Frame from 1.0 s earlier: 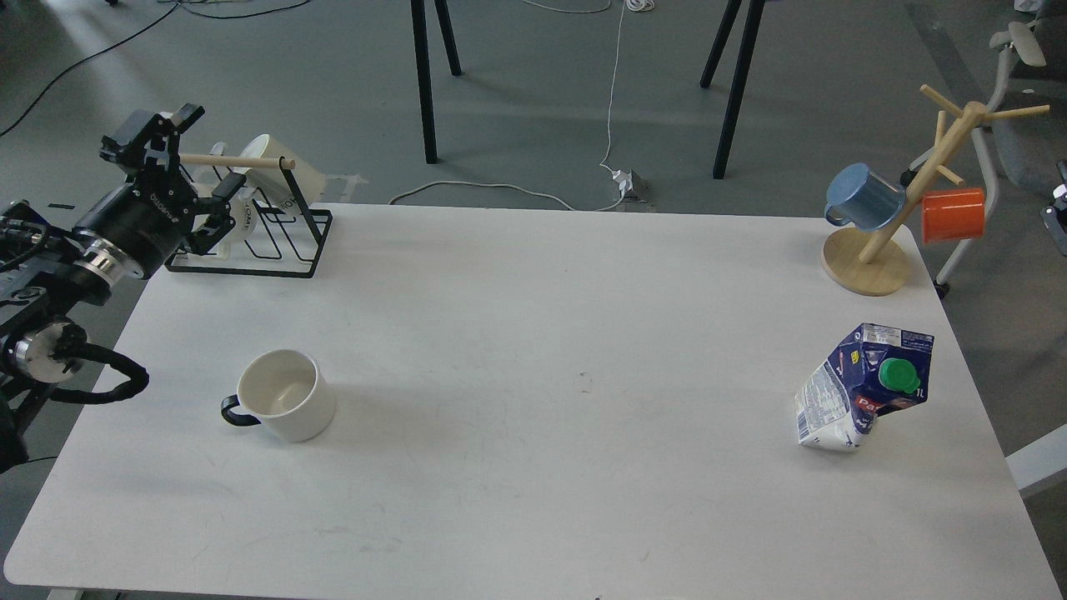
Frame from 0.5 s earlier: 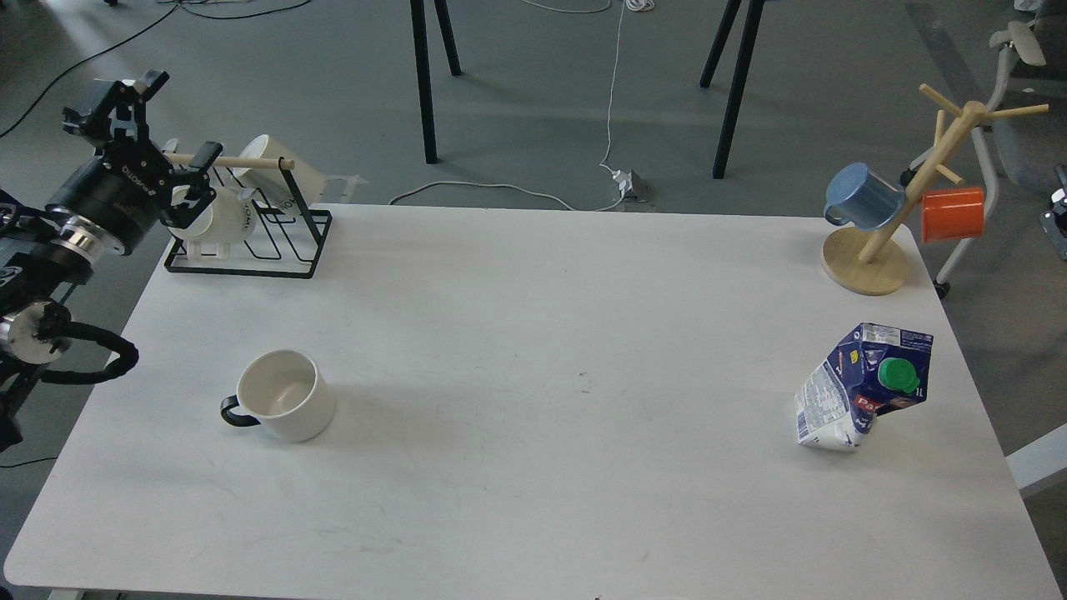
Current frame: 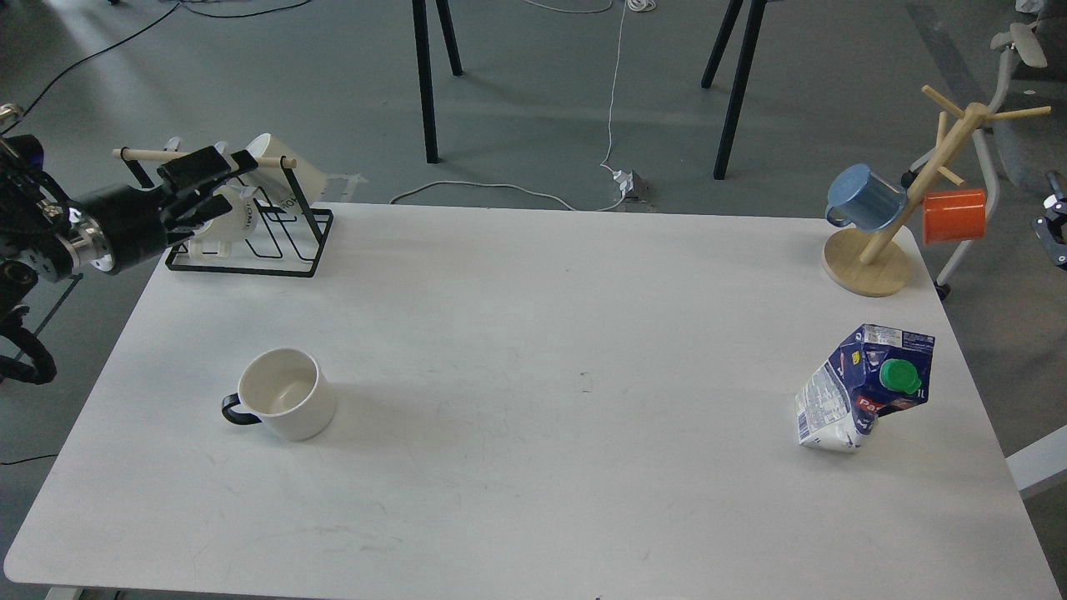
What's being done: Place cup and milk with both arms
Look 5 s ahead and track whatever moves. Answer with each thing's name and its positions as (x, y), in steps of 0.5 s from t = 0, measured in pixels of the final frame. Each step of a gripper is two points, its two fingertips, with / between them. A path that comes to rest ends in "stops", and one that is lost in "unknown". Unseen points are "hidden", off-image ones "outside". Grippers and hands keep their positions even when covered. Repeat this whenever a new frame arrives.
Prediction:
white mug with black handle: (283, 397) (283, 397) (283, 397) (283, 397) (283, 397) (326, 379) (385, 355) (461, 370) (507, 389) (546, 406) (554, 413)
robot's left gripper: (248, 171)/(221, 210) (332, 310)/(283, 291) (284, 339)/(234, 314) (283, 366)/(235, 342) (284, 377)/(248, 361) (282, 368)/(282, 368) (318, 319)/(318, 319) (461, 353)/(461, 353) (489, 362)/(484, 359) (523, 371)/(497, 352) (442, 188)/(432, 227)
robot's right gripper: outside/(1057, 173) outside/(1063, 200) outside/(1057, 209) outside/(1059, 216) outside/(1058, 223) outside/(1059, 231) outside/(1062, 237) outside outside outside outside

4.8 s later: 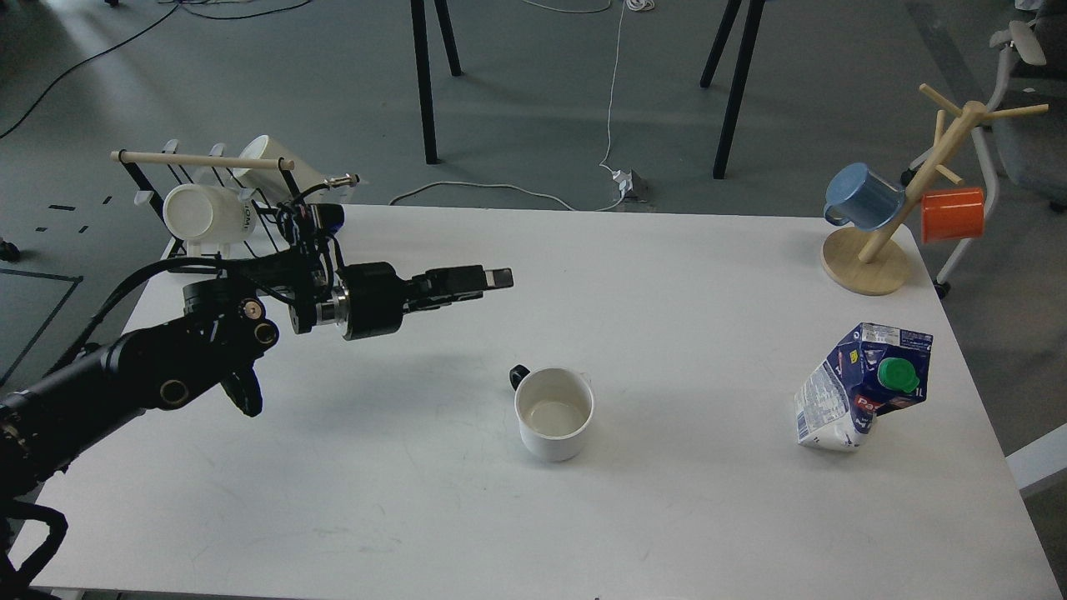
blue and white milk carton with green cap: (860, 387) (860, 387) (860, 387) (860, 387) (860, 387) (845, 383) (823, 381) (778, 380) (721, 394) (700, 403) (695, 402)
robot's left gripper: (507, 293)/(475, 300) (305, 110)/(332, 168) (280, 129)/(312, 188) (274, 141)/(304, 199) (270, 149)/(300, 207) (268, 158)/(296, 215) (261, 165)/(289, 221) (260, 169)/(285, 225) stops
robot's right gripper: outside outside/(982, 446) (937, 438)/(864, 473) (908, 427)/(835, 458) (877, 412)/(805, 438) (855, 397)/(797, 416) (826, 401)/(799, 410) (776, 380)/(750, 390) (728, 415)/(702, 427) (708, 416)/(680, 430) (712, 416)/(679, 433)

